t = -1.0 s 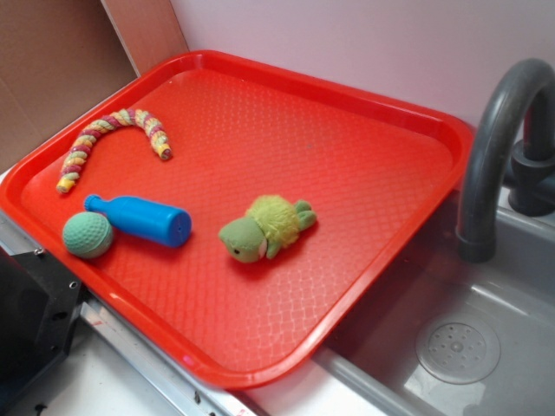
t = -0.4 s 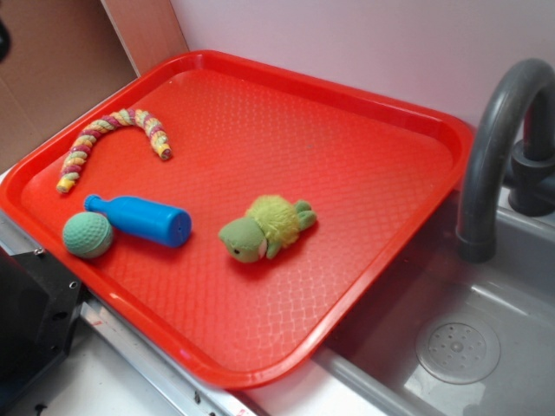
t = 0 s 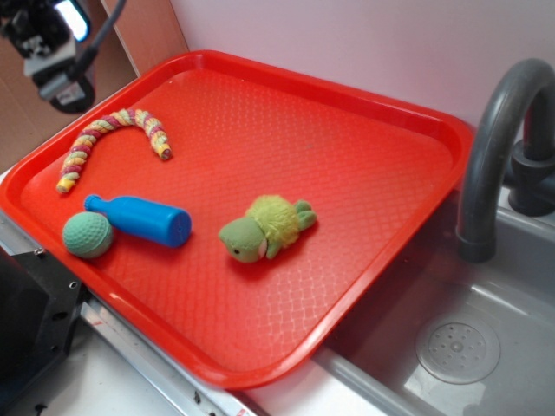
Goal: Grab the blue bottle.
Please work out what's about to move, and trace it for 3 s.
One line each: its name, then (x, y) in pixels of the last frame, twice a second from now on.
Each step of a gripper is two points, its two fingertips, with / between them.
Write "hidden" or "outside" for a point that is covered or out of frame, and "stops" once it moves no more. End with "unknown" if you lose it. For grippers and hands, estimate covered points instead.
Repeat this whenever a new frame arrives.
blue plastic bottle: (140, 220) (140, 220) (140, 220) (140, 220) (140, 220) (141, 219) (141, 172)
robot's right gripper: (89, 43)/(94, 92) (116, 112)/(64, 170) (129, 140)/(87, 192) (152, 184)/(113, 235) (167, 205)/(133, 254) (181, 220)/(145, 269) (174, 188)/(149, 231)

